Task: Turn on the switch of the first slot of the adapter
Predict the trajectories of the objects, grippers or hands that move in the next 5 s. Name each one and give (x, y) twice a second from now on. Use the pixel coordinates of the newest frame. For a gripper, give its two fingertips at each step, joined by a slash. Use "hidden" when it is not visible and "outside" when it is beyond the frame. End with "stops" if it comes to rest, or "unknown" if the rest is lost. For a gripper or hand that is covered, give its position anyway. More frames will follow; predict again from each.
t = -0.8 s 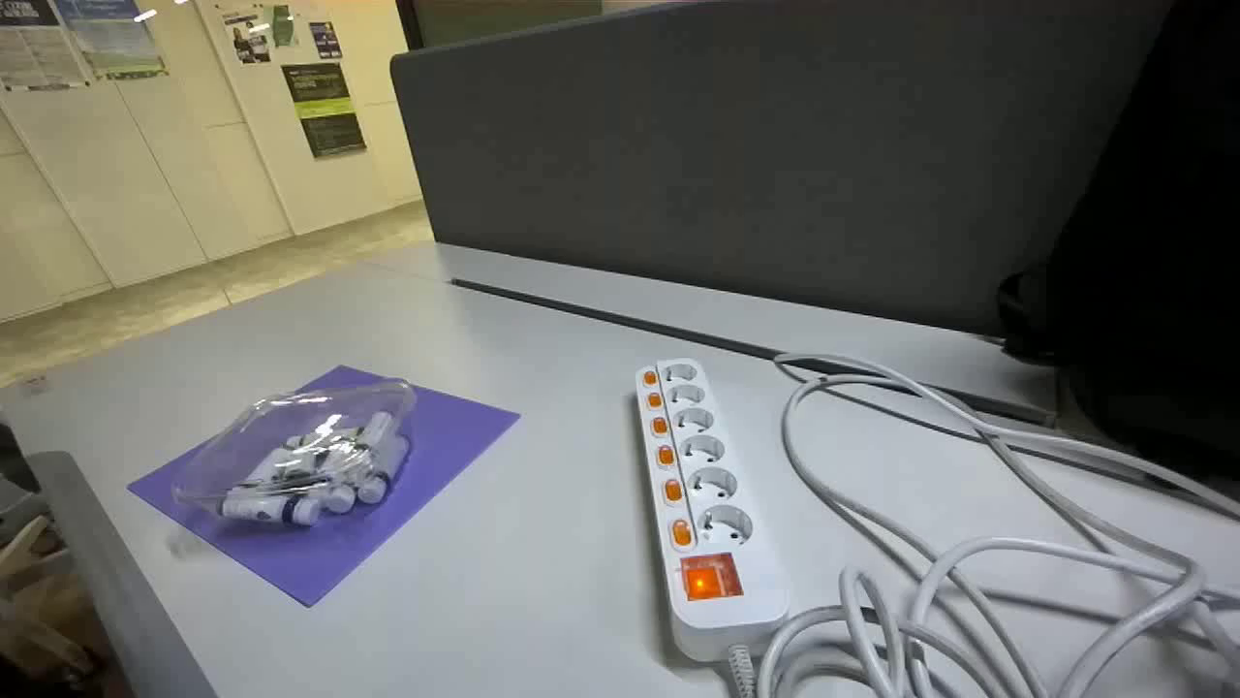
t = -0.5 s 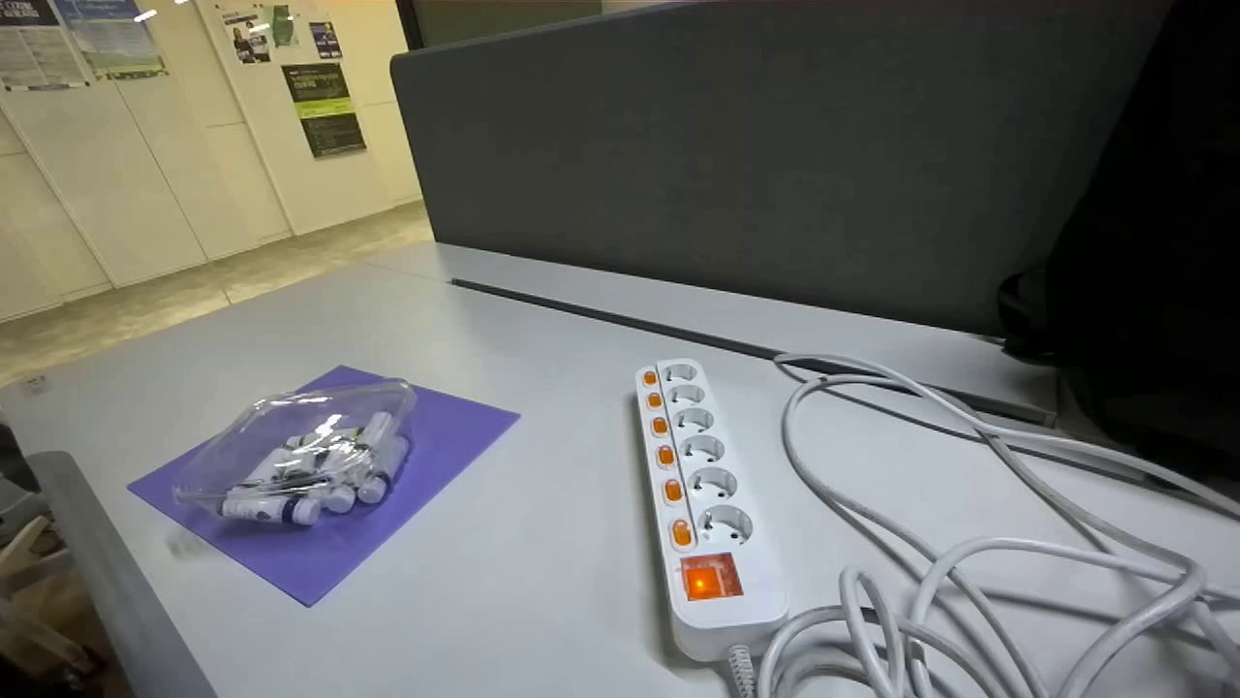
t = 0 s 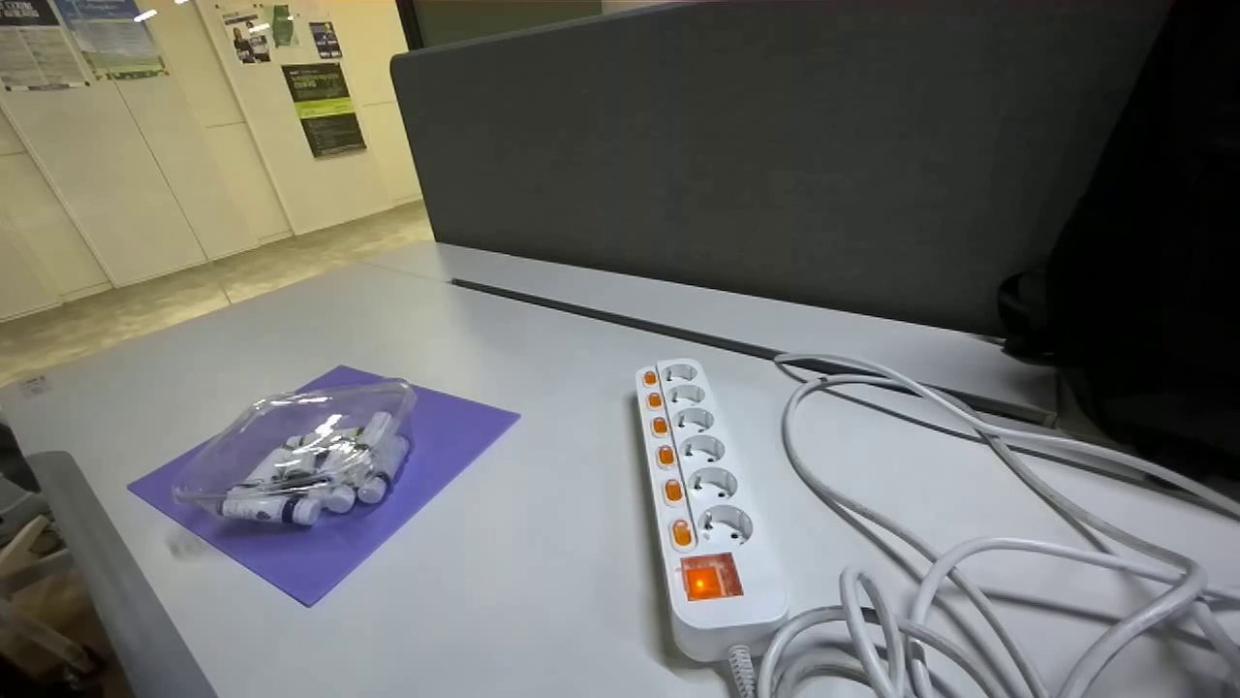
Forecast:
gripper: outside outside (524, 42)/(453, 50) (585, 120)/(516, 118) (591, 176)/(524, 161) (689, 322)/(630, 280) (688, 399)/(667, 381) (647, 437)/(646, 436) (639, 449)/(639, 448) (642, 479)/(642, 479) (642, 497)/(642, 497)

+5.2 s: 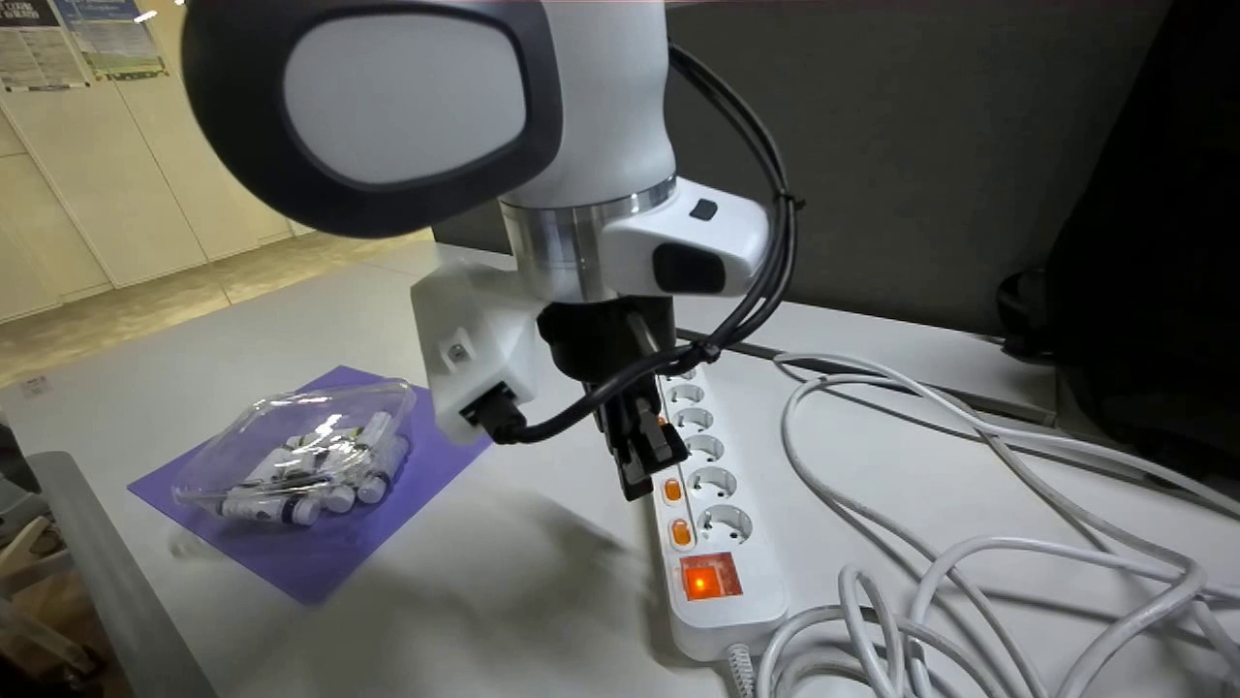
gripper: (640, 494)/(639, 493) (652, 532)/(652, 531) (692, 527)/(691, 526) (693, 518)/(693, 518) (688, 502)/(688, 501) (688, 509)/(687, 508) (688, 513)/(688, 512) (688, 521)/(688, 521) (692, 520)/(692, 519) (695, 514)/(695, 513) (701, 507)/(701, 507)

